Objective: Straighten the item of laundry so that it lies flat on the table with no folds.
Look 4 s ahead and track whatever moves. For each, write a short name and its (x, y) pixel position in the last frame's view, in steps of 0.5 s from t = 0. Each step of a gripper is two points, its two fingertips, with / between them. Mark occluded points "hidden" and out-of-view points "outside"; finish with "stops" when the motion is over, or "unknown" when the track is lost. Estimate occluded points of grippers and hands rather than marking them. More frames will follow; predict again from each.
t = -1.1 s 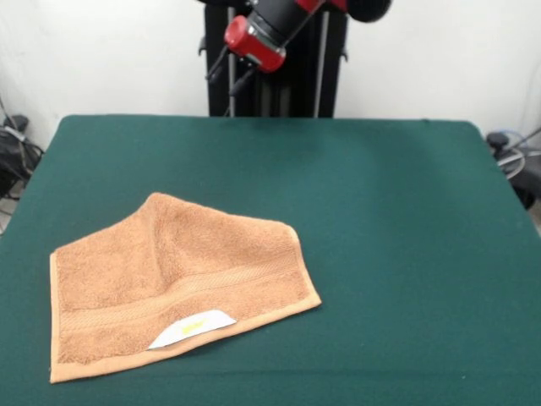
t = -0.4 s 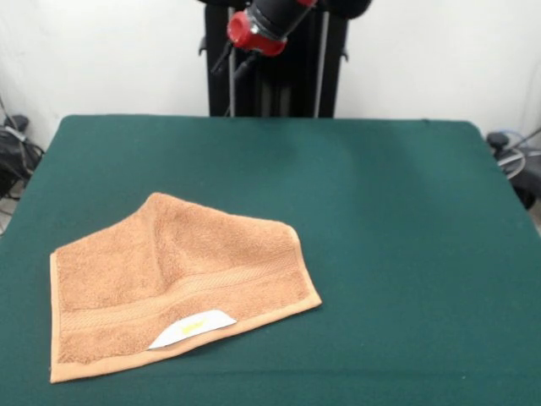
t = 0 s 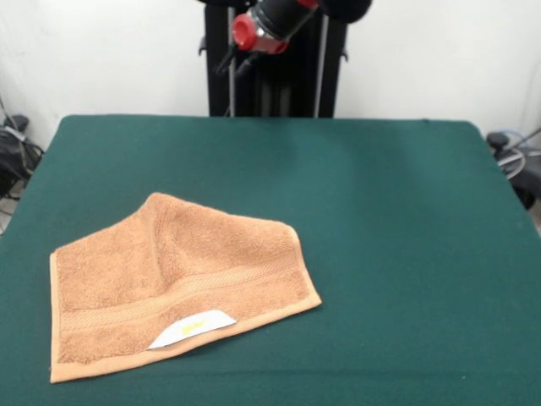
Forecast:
gripper: (236, 75)/(222, 74) (245, 92)/(231, 92) (251, 111)/(236, 111) (254, 120)/(239, 120) (253, 123)/(239, 125) (253, 123)/(239, 125) stops

